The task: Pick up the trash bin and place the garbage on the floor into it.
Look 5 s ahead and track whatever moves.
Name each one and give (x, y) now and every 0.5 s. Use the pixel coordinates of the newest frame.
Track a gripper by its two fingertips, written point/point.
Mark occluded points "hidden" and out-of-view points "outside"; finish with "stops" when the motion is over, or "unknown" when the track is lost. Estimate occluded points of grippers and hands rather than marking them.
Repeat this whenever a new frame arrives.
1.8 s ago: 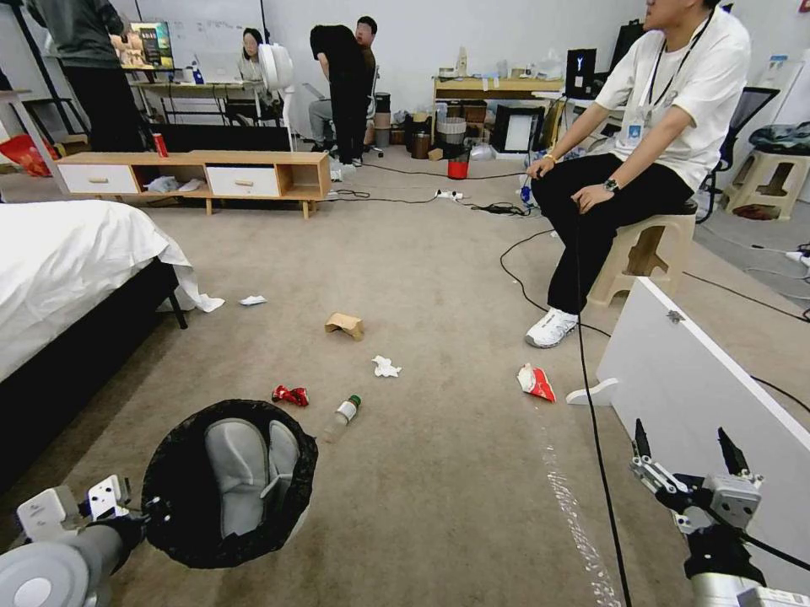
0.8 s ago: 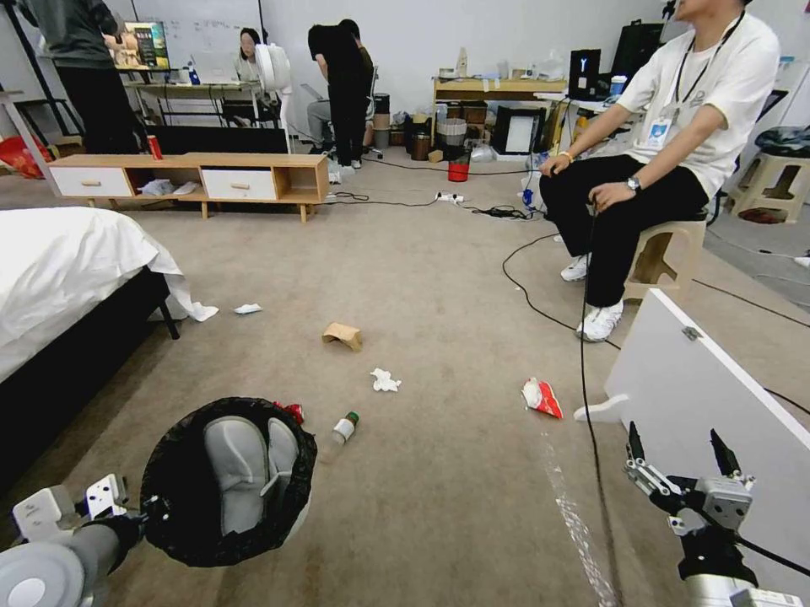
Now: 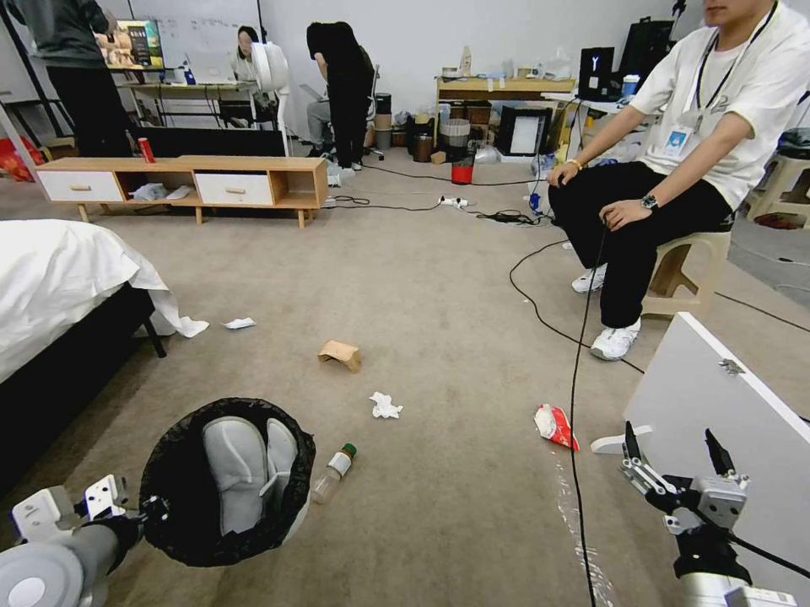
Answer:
trash bin with black liner: (228, 482) (228, 482) (228, 483) (228, 484) (228, 486) (228, 487) (228, 487) (228, 487) (230, 489) (232, 490) (230, 500)
clear bottle with green cap: (334, 473) (344, 469) (394, 467) (440, 466) (448, 472) (450, 483) (453, 513) (456, 536) stops
crushed red can: hidden hidden hidden (390, 422) (398, 426) (398, 435) (397, 459) (397, 477) stops
left gripper: (158, 512)/(172, 508) (158, 512)/(172, 508) (158, 514)/(172, 510) (158, 515)/(172, 511) (159, 516)/(173, 512) (159, 517)/(173, 513) (159, 517)/(173, 513) (160, 518)/(174, 514) (162, 519)/(176, 515) (164, 521)/(178, 517) (162, 530)/(176, 527)
right gripper: (628, 421)/(707, 429) (628, 420)/(707, 427) (628, 421)/(707, 427) (629, 421)/(708, 427) (630, 422)/(709, 429) (630, 424)/(710, 431) (630, 424)/(709, 431) (626, 428)/(703, 436) (604, 447)/(675, 458) (582, 467)/(647, 481) (528, 506)/(583, 506)

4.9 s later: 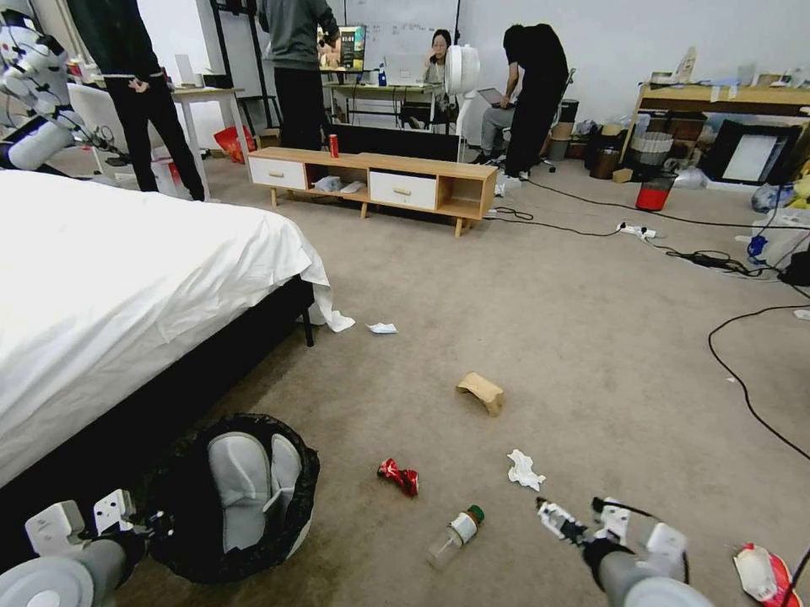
trash bin with black liner: (232, 498) (228, 504) (227, 505) (226, 506) (225, 507) (225, 508) (225, 510) (231, 511) (251, 502) (275, 492) (287, 492)
clear bottle with green cap: (456, 536) (456, 536) (456, 536) (456, 536) (456, 536) (456, 536) (452, 537) (457, 543) (468, 477) (481, 395) (429, 333)
left gripper: (163, 529)/(177, 525) (161, 535)/(175, 531) (160, 536)/(174, 532) (159, 537)/(173, 533) (158, 539)/(172, 535) (159, 540)/(173, 536) (159, 541)/(173, 537) (164, 541)/(178, 537) (182, 532)/(196, 528) (204, 520)/(218, 516) (216, 518)/(230, 514)
right gripper: (538, 500)/(595, 502) (498, 525)/(545, 518) (466, 526)/(512, 518) (449, 522)/(491, 513) (440, 525)/(475, 511) (434, 526)/(471, 521) (438, 530)/(464, 537) (445, 538)/(469, 544) (455, 477)/(480, 483) (466, 399)/(492, 405) (412, 337)/(442, 345)

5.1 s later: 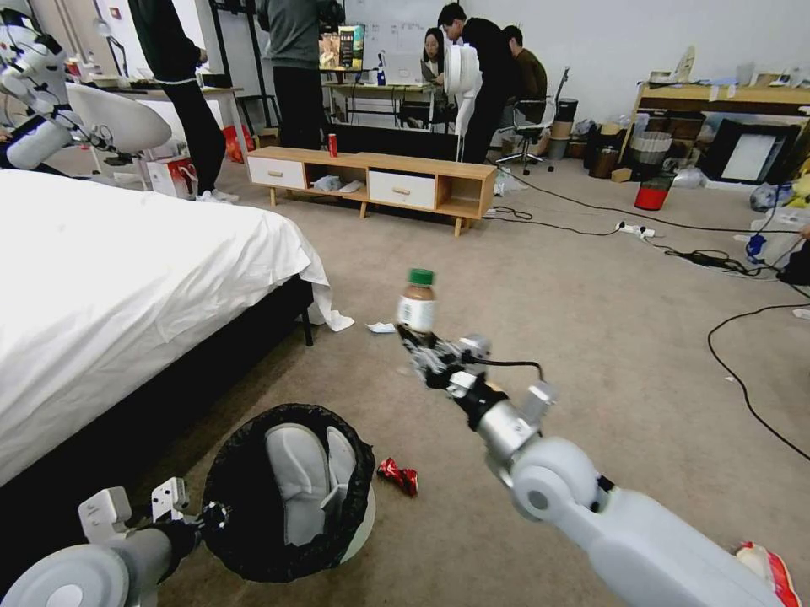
trash bin with black liner: (289, 493) (290, 493) (291, 495) (292, 498) (292, 501) (292, 502) (291, 500) (290, 495) (285, 492) (270, 493) (260, 498)
clear bottle with green cap: (415, 321) (338, 359) (304, 388) (299, 411) (293, 435) (294, 479) (300, 524) (301, 523) (297, 521) (277, 520) (266, 524)
left gripper: (218, 518)/(232, 515) (220, 518)/(233, 514) (221, 517)/(235, 514) (222, 518)/(236, 514) (222, 518)/(236, 515) (222, 518)/(236, 515) (221, 518)/(235, 515) (219, 518)/(233, 515) (214, 518)/(228, 514) (199, 519)/(213, 515) (189, 527)/(202, 523)
right gripper: (397, 325)/(429, 334) (322, 367)/(356, 368) (289, 398)/(323, 394) (284, 421)/(318, 414) (279, 444)/(312, 435) (277, 464)/(320, 437) (277, 477)/(334, 429) (283, 416)/(335, 379) (386, 289)/(431, 275) (523, 270)/(575, 267) (569, 309)/(630, 309)

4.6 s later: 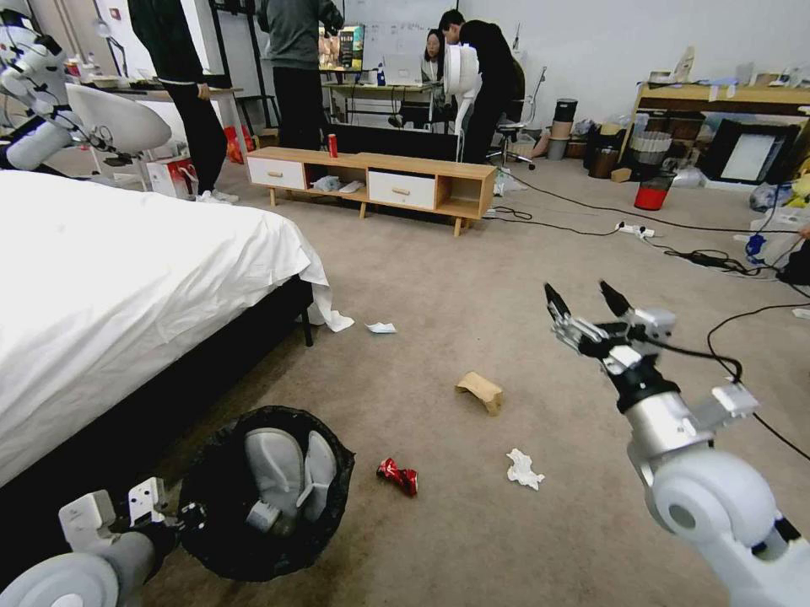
trash bin with black liner: (266, 493) (259, 500) (255, 504) (257, 506) (257, 508) stops
clear bottle with green cap: (272, 520) (265, 524) (262, 528) (263, 530) (263, 533) stops
crushed red can: (397, 477) (397, 477) (397, 477) (398, 477) (402, 477) (407, 477) (410, 477) (411, 485) (411, 492) stops
left gripper: (195, 520)/(209, 516) (187, 528)/(201, 525) (183, 535)/(197, 531) (185, 537)/(199, 533) (185, 539)/(198, 535) stops
right gripper: (547, 283)/(601, 281) (574, 316)/(638, 316) (589, 342)/(657, 344) (585, 353)/(653, 356) (583, 355)/(651, 358) (582, 359)/(650, 361) (580, 360)/(647, 363) (574, 363)/(640, 364) stops

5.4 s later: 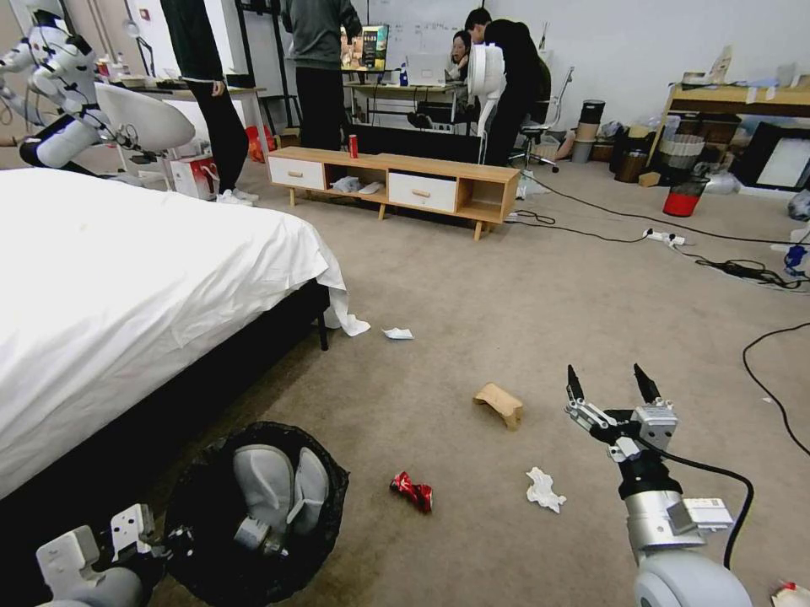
trash bin with black liner: (256, 513) (257, 513) (257, 513) (258, 512) (256, 510) (253, 511) (245, 514) (241, 518) (239, 523) (237, 529) (237, 532)
clear bottle with green cap: (261, 539) (262, 538) (263, 538) (263, 537) (262, 534) (258, 534) (249, 538) (245, 544) (244, 550) (243, 556) (243, 559)
left gripper: (184, 544)/(197, 540) (184, 543)/(198, 540) (185, 543)/(199, 539) (186, 542)/(200, 538) (184, 541)/(197, 537) (179, 541)/(193, 538) (172, 545)/(186, 541) (168, 550)/(182, 547) (166, 557)/(180, 553) (165, 564)/(178, 560) (165, 568)/(179, 564)
right gripper: (570, 365)/(635, 364) (568, 366)/(634, 364) (567, 367)/(632, 364) (563, 368)/(628, 364) (552, 368)/(615, 363) (528, 381)/(586, 376) (483, 415)/(531, 412) (449, 447)/(487, 438) (420, 477)/(452, 458) (391, 507)/(416, 478) (404, 509)/(426, 484)

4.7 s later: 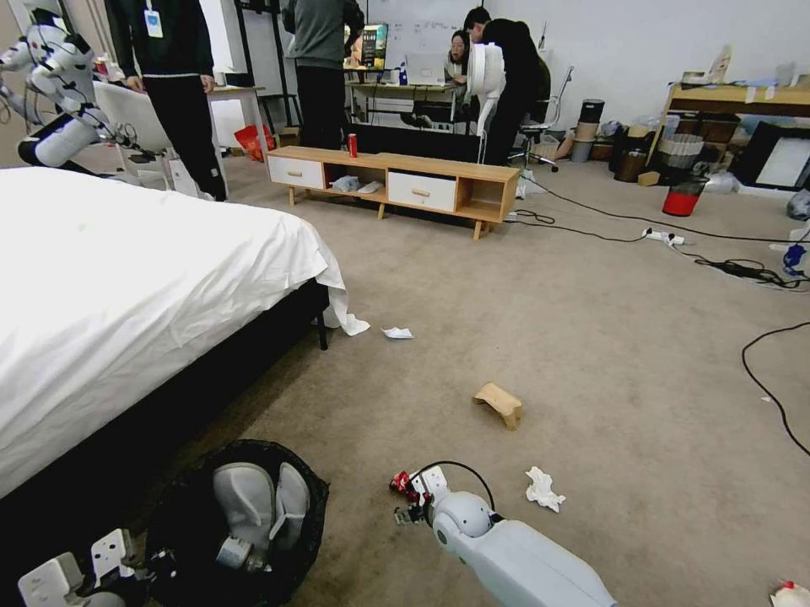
trash bin with black liner: (237, 530) (237, 534) (238, 540) (239, 543) (240, 545) (246, 537) (256, 521) (261, 511) (262, 504) (264, 497) (264, 494)
clear bottle with green cap: (243, 556) (243, 561) (244, 567) (244, 569) (244, 572) (251, 562) (263, 545) (269, 532) (272, 523) (275, 514) (275, 510)
crushed red can: (411, 492) (411, 492) (411, 492) (412, 491) (412, 490) (418, 453) (428, 392) (390, 381) (320, 403) (251, 424) (239, 451)
left gripper: (165, 565)/(178, 561) (166, 570)/(180, 567) (167, 577)/(181, 573) (168, 579)/(182, 575) (169, 582)/(183, 578) (175, 572)/(189, 568) (185, 554)/(199, 550) (189, 541)/(203, 537) (191, 532)/(205, 528) (192, 523)/(206, 519) (191, 519)/(205, 516)
right gripper: (400, 511)/(424, 483) (408, 508)/(428, 484) (409, 510)/(428, 486) (411, 506)/(427, 486) (413, 503)/(426, 487) (419, 467)/(433, 453) (427, 408)/(446, 396) (393, 401)/(413, 386) (331, 428)/(349, 406) (269, 455)/(286, 427) (259, 478)/(273, 450)

